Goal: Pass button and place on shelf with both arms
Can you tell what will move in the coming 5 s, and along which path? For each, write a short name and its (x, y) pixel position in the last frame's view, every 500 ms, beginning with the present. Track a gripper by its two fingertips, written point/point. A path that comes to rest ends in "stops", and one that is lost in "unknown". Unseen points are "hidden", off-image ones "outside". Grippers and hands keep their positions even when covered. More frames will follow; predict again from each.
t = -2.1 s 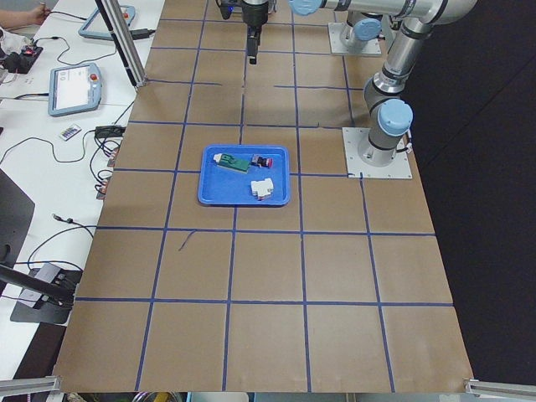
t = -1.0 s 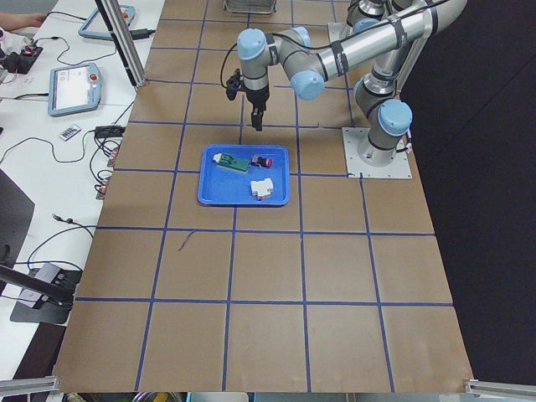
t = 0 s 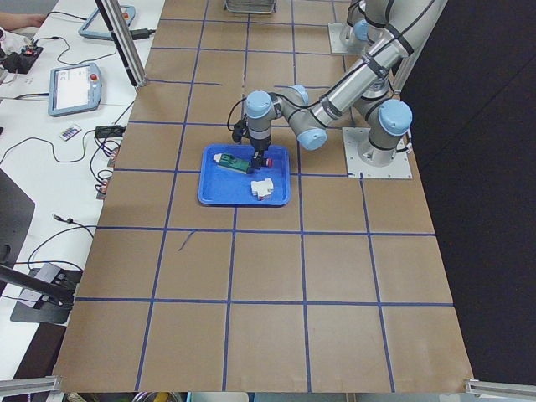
red push button: (262, 162) (262, 162) (262, 162) (261, 160) (260, 150) (259, 120) (259, 76) (263, 54) (268, 43) (273, 33) (272, 27)
robot's left gripper: (259, 168)/(266, 151) (261, 170)/(268, 154) (264, 168)/(267, 158) (264, 165)/(266, 159) (262, 160)/(265, 153) (259, 131)/(262, 124) (258, 79)/(263, 73) (266, 49)/(273, 45) (271, 39)/(278, 38) (273, 35)/(281, 34) (266, 32)/(274, 32)

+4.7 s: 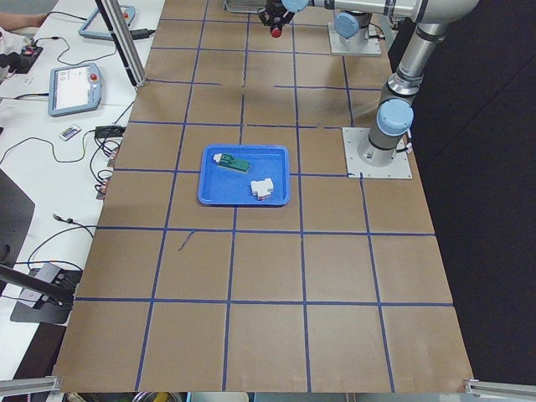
robot's right gripper: outside outside outside outside/(270, 2) outside/(273, 7) outside/(268, 13) outside/(264, 18) (265, 4)/(265, 24) (264, 8)/(265, 27) (264, 9)/(264, 26) (265, 16)/(265, 24)

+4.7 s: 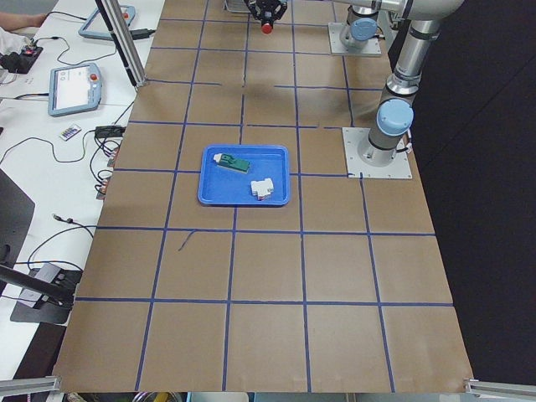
robot's left gripper: (263, 30)/(271, 30) (262, 31)/(271, 31) (259, 31)/(275, 31) (256, 35)/(279, 32) (257, 51)/(280, 43) (269, 69)/(288, 55) (276, 67)/(284, 49) (279, 52)/(282, 36) (268, 55)/(270, 39) (266, 62)/(267, 46) (265, 70)/(266, 53)
robot's right gripper: (264, 12)/(265, 25) (265, 16)/(265, 24) (263, 16)/(263, 24) (267, 15)/(267, 22) (265, 12)/(265, 16) (256, 7)/(257, 6) outside outside outside outside outside

